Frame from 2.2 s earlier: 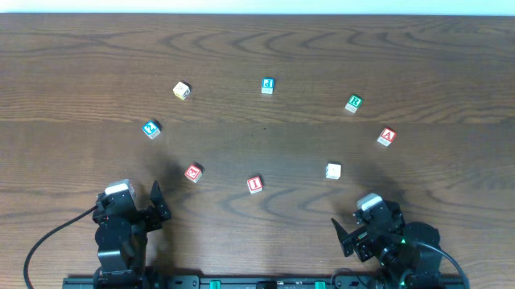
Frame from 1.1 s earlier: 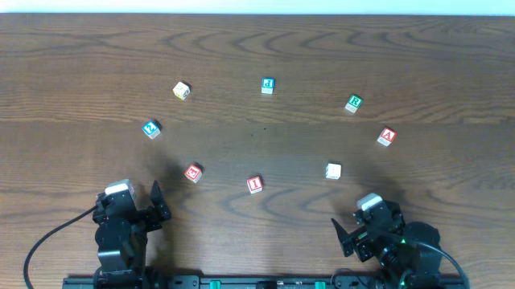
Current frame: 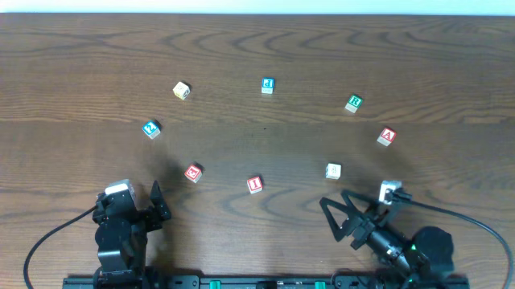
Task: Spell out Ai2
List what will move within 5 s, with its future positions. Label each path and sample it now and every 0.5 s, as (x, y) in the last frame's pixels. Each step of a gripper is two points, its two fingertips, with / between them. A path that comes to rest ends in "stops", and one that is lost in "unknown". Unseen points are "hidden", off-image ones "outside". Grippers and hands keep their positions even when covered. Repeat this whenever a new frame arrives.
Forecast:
right gripper: (320, 201)/(343, 191) (302, 172)/(323, 165) (245, 176)/(242, 164) (245, 185)/(259, 174) (247, 190)/(267, 181) (249, 189)/(262, 182) (249, 188)/(262, 182) (245, 183)/(258, 177) (252, 144)/(267, 141) (258, 121)/(273, 120) (257, 123)/(271, 123)

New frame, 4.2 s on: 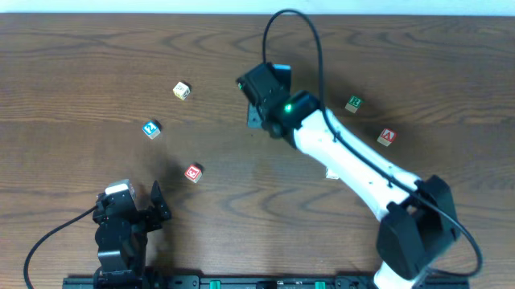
right gripper: (259, 120)/(274, 119) (258, 122)/(272, 121) (256, 124)/(271, 124) (257, 125)/(270, 125) (257, 124)/(271, 124) (257, 125)/(271, 125) (257, 126)/(271, 126) (257, 127)/(272, 127) (257, 128)/(273, 128) (254, 127)/(275, 127) (262, 101)/(294, 103)

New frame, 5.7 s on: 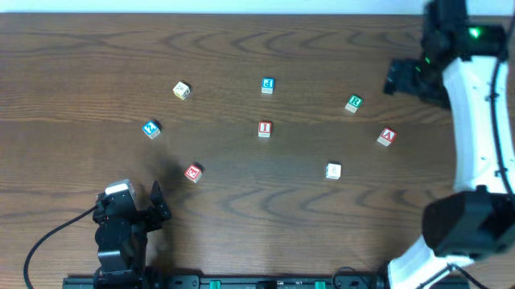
right gripper: (389, 87)/(426, 101) (368, 130)/(401, 149) (370, 130)/(399, 146) (376, 131)/(395, 143) (378, 132)/(393, 142) (377, 133)/(391, 141) (365, 123)/(380, 128) (304, 90)/(319, 92) (234, 127)/(249, 125) stops

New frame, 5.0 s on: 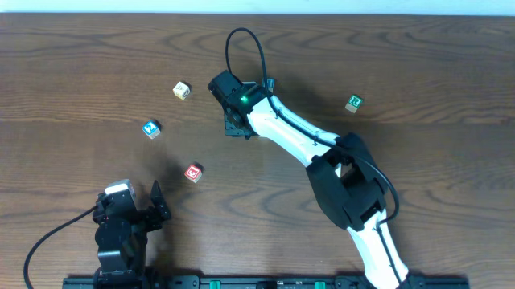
left gripper: (129, 184)/(155, 181) (129, 184)/(155, 181) (129, 184)/(155, 181) (129, 184)/(155, 181) (129, 184)/(155, 181) (129, 184)/(155, 181) (129, 184)/(155, 181) (128, 183)/(155, 179) (142, 182)/(175, 178) (123, 170)/(162, 163) (112, 135)/(149, 127)
right gripper: (237, 128)/(251, 128) (237, 128)/(251, 128) (237, 128)/(252, 128) (236, 128)/(252, 128) (237, 116)/(255, 116) (240, 92)/(261, 92) (242, 69)/(266, 67) (294, 126)/(295, 92) (361, 185)/(394, 158) (354, 208)/(399, 179) (337, 202)/(387, 170)

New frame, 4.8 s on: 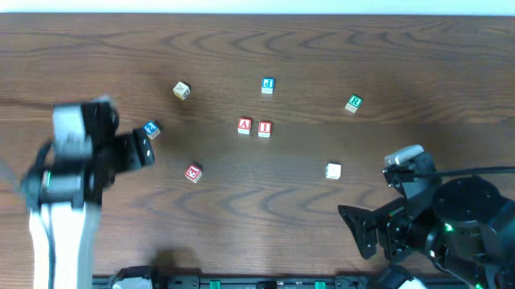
left gripper: (103, 142)/(141, 134) (131, 122)/(164, 113) (136, 131)/(162, 115) (142, 140)/(160, 117) (147, 135)/(157, 121) (147, 135)/(157, 122) (147, 135)/(157, 122) (147, 135)/(157, 122) (174, 98)/(186, 88) (251, 106)/(266, 103) (280, 124)/(294, 125)
right gripper: (338, 206)/(386, 173) (334, 193)/(389, 165) (332, 175)/(385, 153) (331, 158)/(382, 140) (327, 150)/(378, 132) (327, 150)/(378, 132) (327, 150)/(379, 132) (323, 148)/(373, 129) (362, 116)/(431, 103) (426, 124)/(502, 118) (453, 148)/(513, 147)

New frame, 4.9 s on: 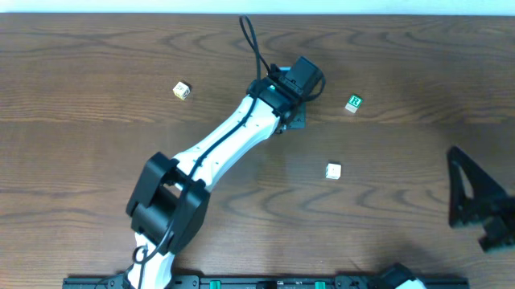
left gripper: (280, 124)/(295, 124) (280, 128)/(294, 128) (279, 132)/(293, 132) (279, 132)/(293, 133) (279, 131)/(293, 132) (278, 127)/(295, 128) (277, 99)/(299, 100) (185, 44)/(215, 38) (73, 71)/(112, 49) (98, 119)/(131, 103) (166, 127)/(192, 116)
right gripper: (452, 147)/(513, 145) (458, 151)/(513, 152) (464, 156)/(513, 158) (468, 157)/(513, 161) (468, 157)/(513, 161) (468, 157)/(513, 161) (459, 156)/(513, 157) (404, 128)/(456, 116) (376, 119)/(382, 93) (383, 102)/(397, 88) (342, 115)/(359, 102)

